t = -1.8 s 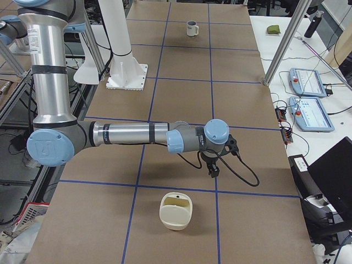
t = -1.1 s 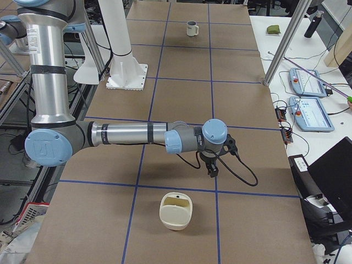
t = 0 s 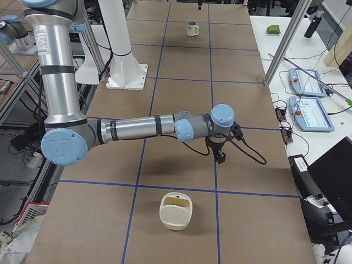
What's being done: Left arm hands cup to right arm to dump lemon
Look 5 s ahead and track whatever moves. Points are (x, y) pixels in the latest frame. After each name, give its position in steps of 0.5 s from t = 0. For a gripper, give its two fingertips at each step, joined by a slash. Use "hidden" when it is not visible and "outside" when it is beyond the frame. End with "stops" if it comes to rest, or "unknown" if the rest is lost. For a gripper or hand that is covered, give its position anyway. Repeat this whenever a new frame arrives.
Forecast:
white mug: (192, 29) (192, 29) (192, 29) (192, 29) (195, 32) (204, 39) (212, 46) (217, 53) (220, 58) (218, 60) (216, 62)
robot's left gripper: (202, 7)/(201, 11) (200, 11)/(198, 16) (196, 18)/(194, 22) (194, 23)/(193, 25) (196, 26)/(196, 27) (205, 31)/(205, 31) (211, 44)/(211, 45) (217, 52)/(217, 53) (218, 52)/(219, 52) (218, 51)/(218, 52) (213, 56)/(213, 56)
robot's right gripper: (208, 145)/(217, 160) (208, 143)/(216, 159) (207, 143)/(216, 158) (206, 143)/(215, 159) (206, 139)/(215, 155) (209, 121)/(215, 135) (208, 100)/(212, 112) (203, 85)/(208, 97) (199, 79)/(204, 90) (196, 74)/(201, 85) (196, 67)/(201, 77)

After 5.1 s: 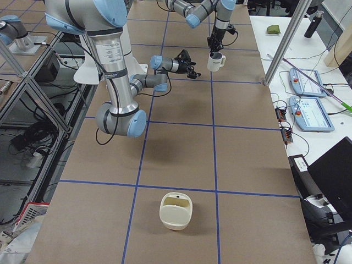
white mug: (216, 62) (213, 64) (210, 66) (208, 67) (207, 68) (205, 69) (205, 69) (207, 85) (208, 106) (208, 129) (200, 164)
yellow-green lemon: hidden hidden hidden hidden hidden hidden hidden hidden hidden (206, 130) (198, 165)
robot's left gripper: (212, 57)/(212, 57) (209, 59)/(210, 59) (207, 60)/(207, 61) (204, 62)/(204, 62) (202, 63)/(202, 63) (200, 63)/(201, 63) (200, 54)/(206, 60) (207, 41)/(215, 47) (211, 38)/(219, 43) stops
robot's right gripper: (196, 66)/(201, 76) (198, 64)/(202, 73) (199, 65)/(203, 74) (200, 65)/(204, 74) (201, 65)/(205, 75) (202, 68)/(205, 76) (202, 69)/(205, 77) (205, 73)/(208, 82) (210, 94)/(212, 107) (208, 121)/(208, 137) (202, 153)/(199, 170)

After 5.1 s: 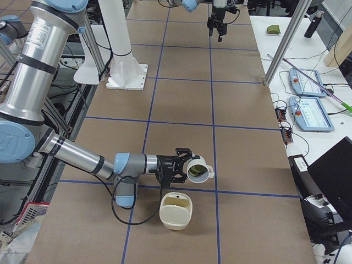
white mug: (199, 170) (190, 177) (184, 184) (185, 187) (189, 179) (197, 162) (207, 144) (223, 123) (231, 105) (228, 92) (221, 82)
robot's left gripper: (212, 38)/(220, 43) (212, 37)/(221, 42) (212, 38)/(220, 42) (213, 37)/(221, 42) (214, 37)/(222, 41) (214, 37)/(222, 42) (214, 37)/(222, 42) (215, 39)/(223, 44) (217, 41)/(225, 46) (216, 44)/(223, 50) (210, 50)/(216, 57)
robot's right gripper: (201, 158)/(197, 174) (191, 173)/(185, 182) (188, 179)/(182, 181) (192, 185)/(186, 179) (184, 191)/(180, 181) (187, 171)/(181, 163) (217, 137)/(207, 136) (227, 112)/(219, 123) (231, 95)/(229, 109) (220, 79)/(220, 90) (211, 69)/(212, 77)

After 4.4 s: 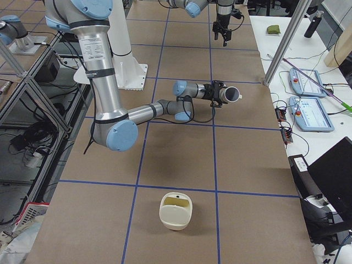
white mug: (230, 95) (223, 84) (215, 74) (210, 66) (210, 66) (211, 64) (211, 59) (207, 49) (203, 40) (197, 30) (195, 28)
robot's left gripper: (217, 43)/(225, 49) (212, 48)/(218, 55) (206, 54)/(211, 61) (206, 57)/(209, 61) (206, 58)/(208, 61) (207, 59)/(207, 60) (213, 53)/(213, 53) (215, 41)/(216, 41) (203, 31)/(203, 32) (198, 23)/(198, 23) (195, 17)/(195, 17)
robot's right gripper: (223, 82)/(223, 94) (213, 71)/(214, 79) (209, 66)/(210, 74) (209, 66)/(210, 73) (209, 65)/(210, 73) (209, 65)/(210, 73) (207, 69)/(208, 78) (208, 71)/(209, 80) (216, 76)/(218, 86) (225, 88)/(229, 100) (229, 99)/(233, 111)

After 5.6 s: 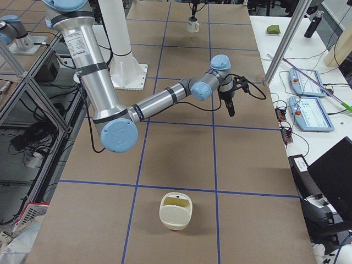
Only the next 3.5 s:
robot's left gripper: (195, 20)/(195, 20) (197, 20)/(197, 22) (204, 11)/(203, 16) (209, 4)/(208, 9) (213, 2)/(212, 8) stops
robot's right gripper: (228, 104)/(232, 116) (228, 105)/(232, 117) (231, 110)/(236, 124) (231, 118)/(235, 134) (227, 129)/(229, 146) (222, 136)/(226, 154) (219, 138)/(222, 156) (217, 139)/(219, 156)

